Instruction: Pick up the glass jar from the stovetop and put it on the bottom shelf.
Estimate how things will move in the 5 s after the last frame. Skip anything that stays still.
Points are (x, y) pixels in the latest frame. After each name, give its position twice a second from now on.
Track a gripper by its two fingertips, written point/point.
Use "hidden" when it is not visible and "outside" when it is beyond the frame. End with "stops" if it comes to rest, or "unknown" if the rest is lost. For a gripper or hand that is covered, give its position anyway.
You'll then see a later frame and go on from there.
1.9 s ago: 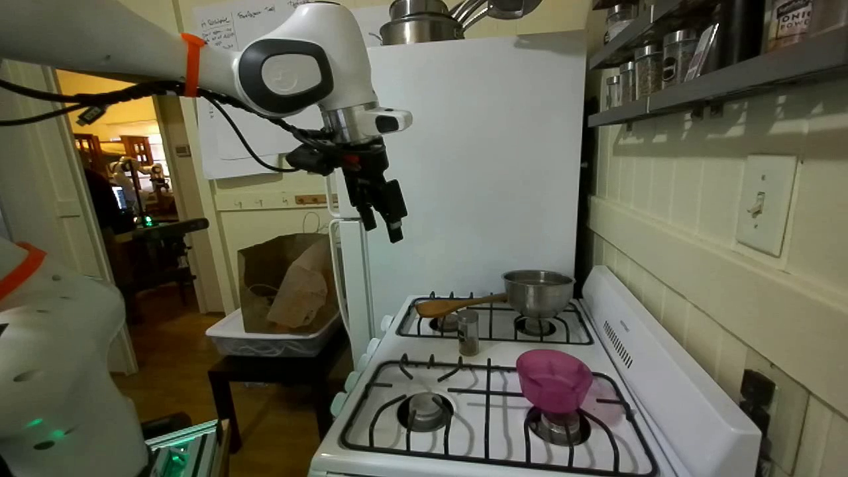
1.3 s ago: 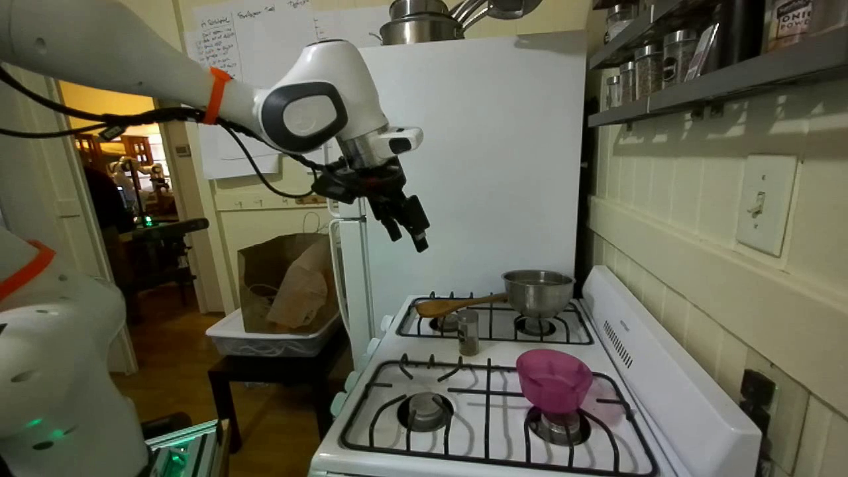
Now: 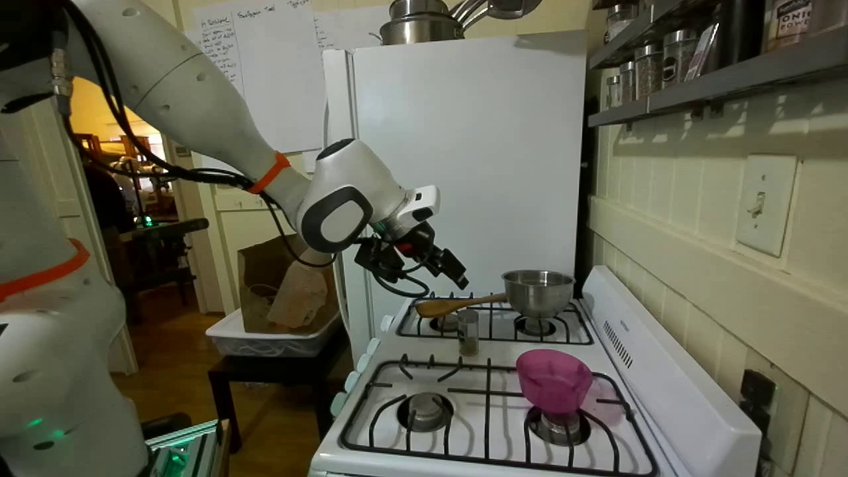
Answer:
small glass spice jar: (468, 333) (468, 333) (468, 333) (468, 333) (468, 333) (468, 332) (469, 331) (466, 310) (463, 288) (463, 252) (457, 196)
gripper: (463, 285)/(438, 274) (473, 307)/(447, 295) (460, 325)/(435, 312) (463, 333)/(439, 319) (472, 332)/(447, 319) (482, 329)/(455, 319) (483, 332)/(459, 323) (480, 334)/(466, 329) (476, 304)/(463, 299) (480, 271)/(465, 267) (468, 184)/(457, 185)

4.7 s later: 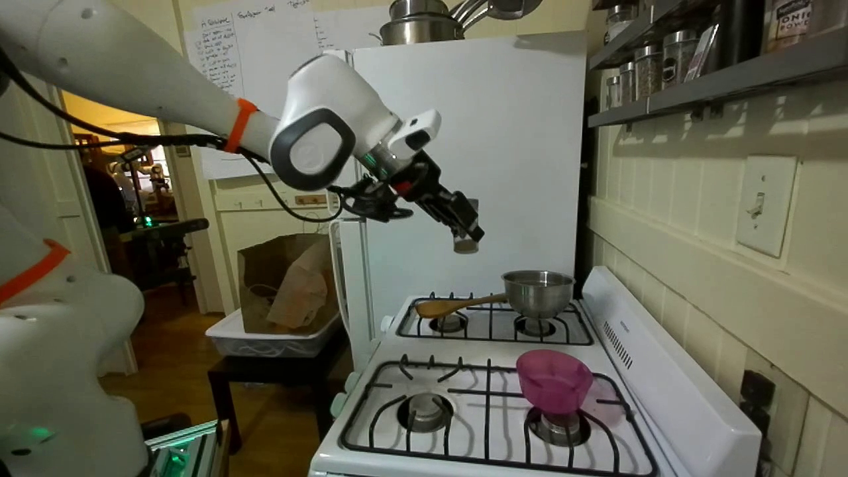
small glass spice jar: (465, 227) (452, 173) (474, 172) (567, 97) (615, 65) (678, 33) (743, 8) (785, 3) (802, 5) stops
gripper: (480, 239)/(466, 236) (467, 187)/(455, 188) (490, 186)/(479, 186) (591, 112)/(576, 120) (661, 67)/(640, 80) (711, 35)/(683, 53) outside/(751, 2) outside outside outside outside

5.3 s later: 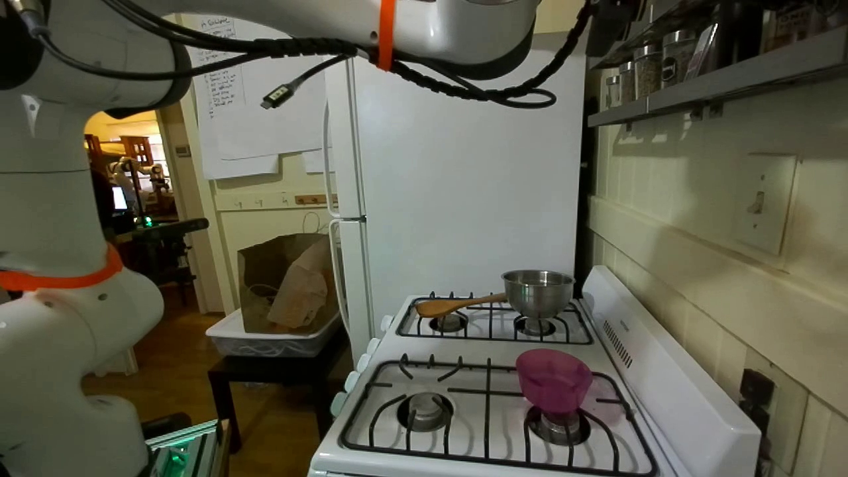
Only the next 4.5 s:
gripper: outside outside outside outside outside/(826, 4) outside outside/(702, 22) (575, 51)/(542, 61) (494, 125)/(466, 123) unknown

